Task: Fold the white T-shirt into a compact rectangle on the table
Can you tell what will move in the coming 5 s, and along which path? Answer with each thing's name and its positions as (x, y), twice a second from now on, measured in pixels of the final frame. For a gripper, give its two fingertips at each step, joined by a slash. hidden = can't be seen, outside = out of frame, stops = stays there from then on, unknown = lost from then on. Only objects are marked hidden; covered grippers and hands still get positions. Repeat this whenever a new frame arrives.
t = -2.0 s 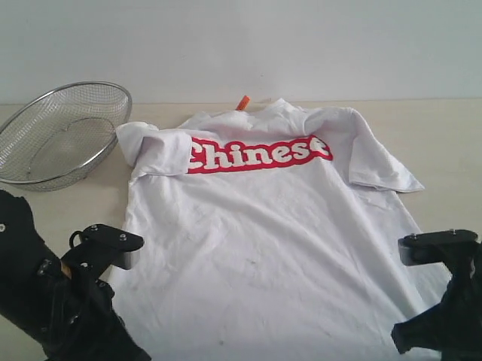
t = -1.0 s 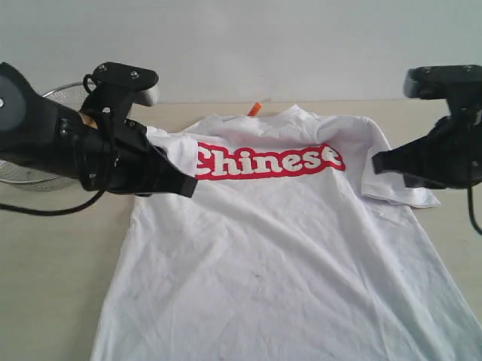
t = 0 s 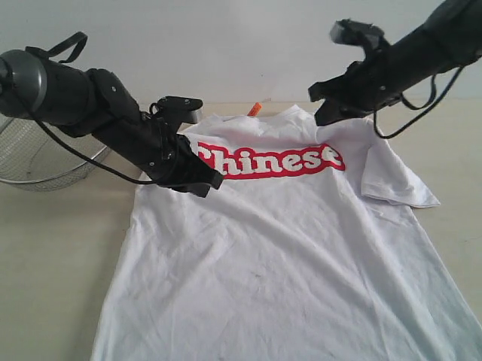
robot's left gripper: (207, 192)/(209, 192) (208, 203)/(210, 204) (208, 206)/(210, 206) stops
robot's right gripper: (315, 120)/(316, 120) (299, 87)/(300, 87) (296, 113)/(296, 113) (303, 125)/(304, 125) (307, 112)/(307, 112) (362, 47)/(362, 47) (386, 145)/(386, 145) (374, 159)/(403, 151) (399, 165)/(403, 165) (377, 135)/(378, 135) (309, 151)/(309, 151)

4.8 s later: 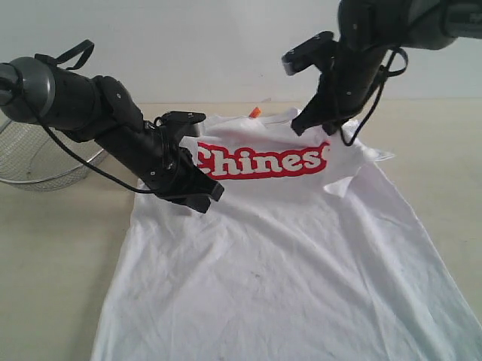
robot's right gripper: (332, 128)/(333, 128) (301, 142)/(325, 122) (357, 116)/(357, 116) (341, 134)/(356, 140) (328, 122)/(345, 133) (335, 129)/(351, 142) (325, 121)/(340, 136) (334, 138)/(352, 150) (329, 131)/(344, 146) (331, 138)/(332, 139) (372, 114)/(372, 114)

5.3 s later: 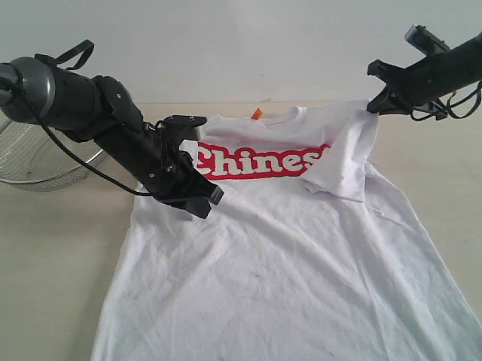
robot's left gripper: (208, 213)/(209, 214) (208, 213)/(209, 214) (208, 213)/(209, 214) (208, 213)/(209, 214) (208, 213)/(209, 213) (208, 213)/(209, 214) (208, 213)/(209, 214) (208, 212)/(209, 213) (208, 212)/(209, 213) (213, 195)/(215, 196) (229, 158)/(231, 159)
robot's right gripper: (368, 109)/(368, 109) (285, 122)/(285, 122) (265, 142)/(284, 141) (322, 129)/(349, 122) (336, 185)/(362, 186) (340, 183)/(367, 182) (346, 165)/(347, 165) (320, 143)/(321, 143) (293, 203)/(293, 203) (289, 182)/(308, 153) (399, 202)/(400, 202)

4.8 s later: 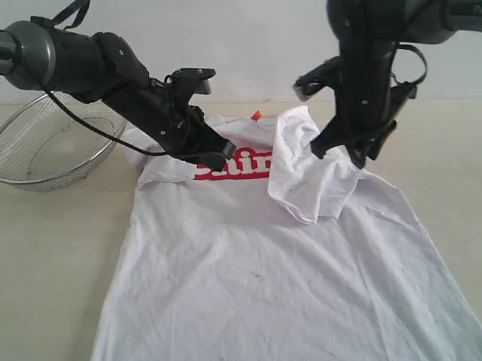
robot's left gripper: (223, 167)/(224, 168) (256, 171)/(258, 172) (272, 168)/(273, 168) (271, 163)/(273, 164) (274, 165)/(275, 166) (281, 163)/(283, 164) (285, 160)/(286, 161) (295, 167)/(297, 167) (286, 170)/(287, 171) stops
robot's right gripper: (353, 163)/(367, 154) (341, 176)/(341, 177) (344, 165)/(362, 170) (338, 188)/(358, 195) (328, 185)/(347, 192) (336, 181)/(343, 183) (340, 185)/(341, 185) (341, 187)/(341, 187) (352, 197)/(353, 197) (382, 178)/(382, 178) (344, 194)/(353, 195)

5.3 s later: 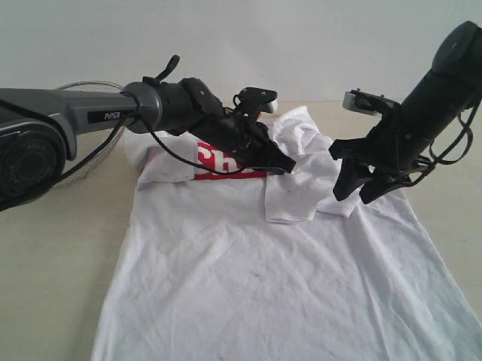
robot's left gripper: (284, 169)/(285, 169) (284, 169)/(285, 169) (284, 168)/(285, 169) (284, 170)/(285, 170) (280, 169)/(281, 169) (254, 142)/(255, 142) (234, 176)/(236, 177) (229, 194)/(230, 194) (226, 192)/(228, 192) (282, 131)/(284, 132) (281, 192)/(283, 193)
robot's right gripper: (334, 196)/(359, 199) (328, 201)/(329, 201) (334, 204)/(334, 204) (378, 223)/(379, 223) (354, 207)/(355, 207) (348, 136)/(348, 136) (304, 193)/(304, 193) (319, 215)/(319, 215) (328, 224)/(328, 224) (326, 173)/(326, 173) (309, 125)/(310, 125)

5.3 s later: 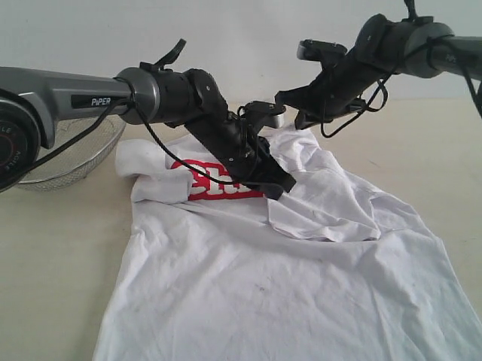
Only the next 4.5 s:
white T-shirt with red lettering: (272, 263) (272, 263) (272, 263) (272, 263) (272, 263) (271, 263) (271, 262) (272, 261) (283, 256) (283, 256)
robot's left gripper: (281, 193)/(282, 194) (274, 196)/(276, 197) (274, 198)/(276, 199) (276, 200)/(277, 201) (276, 200)/(278, 200) (256, 186)/(258, 187) (237, 162)/(238, 163) (217, 164)/(218, 165) (209, 162)/(211, 163) (210, 163)/(212, 163)
robot's right gripper: (297, 124)/(298, 124) (304, 141)/(304, 141) (295, 135)/(296, 135) (273, 132)/(274, 132) (292, 113)/(292, 113) (336, 87)/(336, 87) (323, 170)/(324, 170) (335, 185)/(335, 185) (369, 176)/(369, 176) (314, 142)/(314, 142)

